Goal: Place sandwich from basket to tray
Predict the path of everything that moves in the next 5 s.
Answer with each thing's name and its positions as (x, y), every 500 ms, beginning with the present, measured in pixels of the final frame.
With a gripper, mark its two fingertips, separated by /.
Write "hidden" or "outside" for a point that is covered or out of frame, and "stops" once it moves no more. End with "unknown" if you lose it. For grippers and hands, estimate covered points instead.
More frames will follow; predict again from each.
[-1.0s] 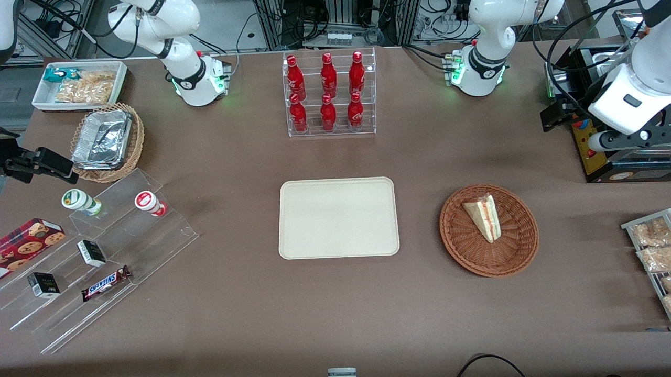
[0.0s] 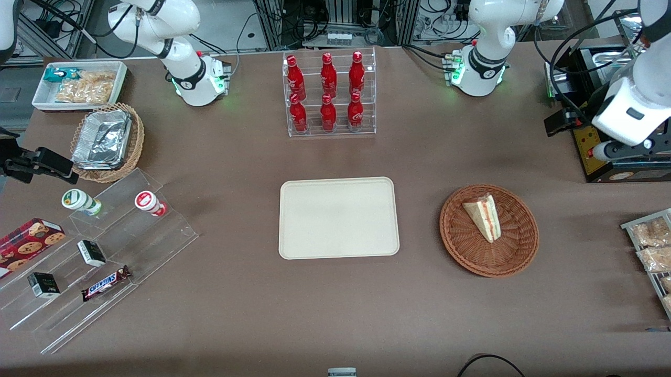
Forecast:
triangular sandwich: (483, 217) (483, 217) (483, 217) (483, 217) (483, 217) (483, 218) (483, 219) (454, 217) (396, 211) (369, 211) (358, 213)
right gripper: (545, 123)/(548, 134) (519, 159)/(521, 168) (478, 195)/(482, 203) (468, 204)/(475, 207) (471, 212)/(484, 207) (472, 216)/(487, 209) (473, 219)/(487, 211) (445, 218)/(460, 212) (388, 212)/(404, 210) (361, 212)/(378, 212) (349, 215)/(367, 215)

